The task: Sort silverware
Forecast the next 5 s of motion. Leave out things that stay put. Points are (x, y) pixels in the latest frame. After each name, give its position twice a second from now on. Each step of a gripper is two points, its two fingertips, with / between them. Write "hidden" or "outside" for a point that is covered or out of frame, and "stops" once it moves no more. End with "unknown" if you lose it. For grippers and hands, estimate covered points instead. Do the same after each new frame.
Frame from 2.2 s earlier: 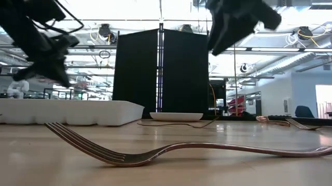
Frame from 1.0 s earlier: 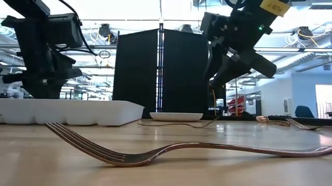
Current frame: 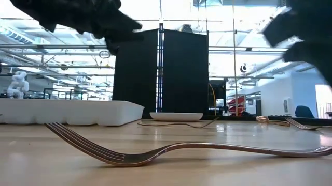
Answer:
copper spoon: hidden hidden hidden hidden hidden (235, 38) (197, 44) (184, 52) (174, 55) (137, 68) (100, 81)
robot's left gripper: (144, 38)/(141, 28) (157, 45)/(154, 34) (159, 38)/(155, 26) (159, 37)/(156, 26) (168, 31)/(167, 13) (186, 41)/(190, 22) (187, 52)/(191, 33) (183, 62)/(189, 44) (184, 57)/(185, 56) (183, 67)/(183, 67) (118, 81)/(118, 81)
robot's right gripper: outside outside outside outside outside (227, 45)/(227, 45) (206, 58)/(206, 58) (191, 62)/(191, 62) (189, 60)/(188, 60) (196, 48)/(187, 43) (249, 51)/(239, 50)

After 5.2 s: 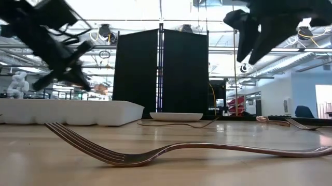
copper spoon: (85, 87) (57, 96) hidden hidden hidden hidden hidden hidden hidden hidden hidden
robot's left gripper: (91, 89)/(91, 89) (60, 99)/(60, 99) (53, 108)/(58, 106) (65, 84)/(73, 81) (122, 39)/(123, 32) (128, 31)/(127, 22) stops
robot's right gripper: (250, 62)/(240, 60) (245, 66)/(235, 63) (239, 64)/(230, 62) (240, 59)/(233, 58) (254, 70)/(258, 69) (275, 107)/(281, 105) (272, 113)/(278, 111) (270, 123)/(276, 121) (267, 115)/(273, 113) (279, 120)/(285, 119) (281, 123)/(287, 121)

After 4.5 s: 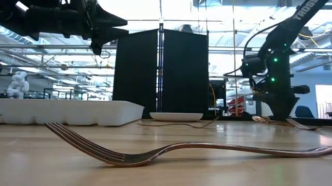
copper spoon: (269, 121) (269, 121) (269, 121) (269, 121) (266, 121) (264, 121) (264, 121) (264, 121) (264, 121) (262, 121) (260, 117)
robot's right gripper: (279, 120)/(285, 119) (281, 123)/(287, 121) (277, 119)/(284, 118) (272, 119)/(278, 118) (266, 123)/(271, 122) (259, 110)/(264, 109) (256, 118)/(261, 117) (250, 116)/(255, 117) (260, 116)/(265, 115) (267, 125)/(270, 125) (267, 122)/(267, 122)

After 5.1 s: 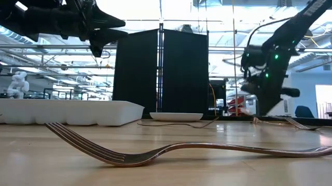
copper spoon: (259, 116) (245, 88) (205, 53) (192, 46) (186, 42) (187, 39) (186, 31) (182, 23) (154, 28) (110, 58) (65, 89)
robot's left gripper: (127, 33)/(125, 24) (128, 32)/(127, 22) (161, 49)/(164, 39) (180, 50)/(186, 43) (179, 51)/(185, 44) (184, 48)/(189, 41) (191, 31)/(194, 22) (192, 22)/(192, 22) (150, 40)/(150, 40) (68, 82)/(68, 82) (48, 102)/(48, 102)
robot's right gripper: (263, 116)/(263, 116) (242, 87)/(242, 87) (202, 51)/(202, 51) (187, 40)/(187, 40) (186, 39)/(186, 39) (185, 33)/(185, 33) (185, 21)/(185, 21) (185, 14)/(185, 15) (194, 9)/(195, 18) (192, 31)/(194, 39) (194, 42)/(197, 49)

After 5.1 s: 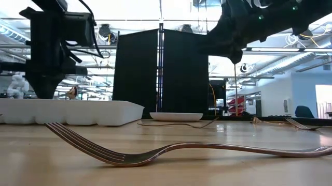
copper knife: (1, 115) (1, 115) (1, 115) (1, 115) (1, 115) (1, 115) (1, 115) (1, 115) (1, 116) (13, 92) (71, 75)
robot's left gripper: (46, 104)/(47, 104) (35, 109)/(41, 109) (50, 101)/(60, 102) (89, 70)/(95, 61) (17, 68)/(20, 56) outside outside outside outside outside (80, 73)/(81, 73)
robot's right gripper: (195, 45)/(198, 51) (199, 54)/(201, 60) (198, 53)/(201, 60) (199, 52)/(201, 59) (199, 51)/(202, 59) (206, 27)/(205, 37) (196, 42)/(196, 50) stops

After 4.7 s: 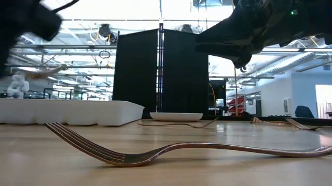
copper knife: (21, 75) (104, 74) hidden hidden hidden hidden hidden hidden hidden hidden hidden
copper fork: (314, 127) (314, 127) (314, 127) (314, 127) (314, 127) (314, 127) (314, 127) (314, 127) (299, 118) (260, 83) (228, 42)
robot's left gripper: outside (106, 78)/(107, 78) (104, 105)/(105, 105) (101, 115)/(106, 114) (126, 87)/(134, 82) (184, 70)/(188, 63) (212, 44)/(215, 35) (210, 49)/(214, 40) (210, 49)/(214, 39) (210, 48)/(215, 38) (208, 40)/(215, 29)
robot's right gripper: (196, 40)/(196, 49) (196, 39)/(196, 48) (196, 39)/(196, 48) (197, 43)/(196, 51) (205, 29)/(204, 38) (244, 35)/(241, 45) (318, 110)/(323, 112) outside (327, 132)/(327, 132) (250, 81)/(250, 81) (221, 27)/(221, 27)

